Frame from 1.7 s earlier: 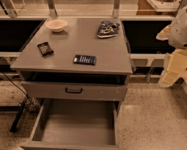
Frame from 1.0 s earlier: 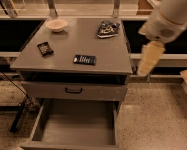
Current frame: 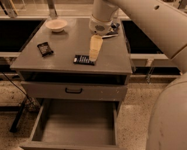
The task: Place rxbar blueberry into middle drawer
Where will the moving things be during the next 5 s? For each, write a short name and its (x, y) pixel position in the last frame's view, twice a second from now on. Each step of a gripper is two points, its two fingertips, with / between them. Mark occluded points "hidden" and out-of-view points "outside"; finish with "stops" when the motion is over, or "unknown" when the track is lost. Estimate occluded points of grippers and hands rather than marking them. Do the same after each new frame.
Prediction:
robot gripper with yellow fingers: (92, 61)/(92, 53) (91, 62)/(91, 54) (91, 64)/(91, 55) (90, 65)/(90, 56) (89, 66)/(90, 57) (89, 67)/(90, 57) (89, 68)/(90, 57) (89, 67)/(90, 57) (89, 65)/(90, 57) stops

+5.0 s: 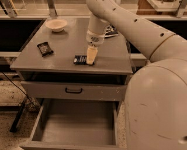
dark blue rxbar blueberry bar: (84, 60) (88, 55) (97, 52) (111, 56) (122, 68) (126, 77) (125, 78) (121, 87) (117, 99) (114, 106) (107, 111)
robot gripper with yellow fingers: (89, 64)/(90, 58) (94, 59)/(93, 52) (103, 57)/(103, 50) (117, 62)/(118, 51) (127, 75)/(128, 62) (130, 83)/(132, 71) (130, 83)/(131, 72) (125, 94)/(126, 81) (121, 105)/(121, 93) (119, 112)/(118, 100) (111, 117)/(111, 105)

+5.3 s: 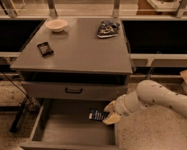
dark blue rxbar blueberry bar: (100, 116) (94, 119) (93, 120) (93, 122) (93, 123) (91, 122) (85, 124) (83, 126) (82, 128) (81, 131) (81, 133)
robot gripper with yellow fingers: (104, 122)/(105, 110) (97, 125)/(98, 114) (96, 125)/(98, 115) (96, 127)/(98, 117) (96, 129)/(98, 118) (93, 129)/(96, 118) (86, 130)/(89, 120) (85, 131)/(88, 122) (84, 134)/(87, 124) (83, 136)/(86, 127) (82, 138)/(86, 129)

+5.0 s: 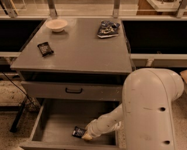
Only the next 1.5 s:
robot gripper with yellow fingers: (82, 138)/(86, 129) (82, 138)/(86, 129) (82, 140)/(87, 125) (81, 143)/(90, 120)

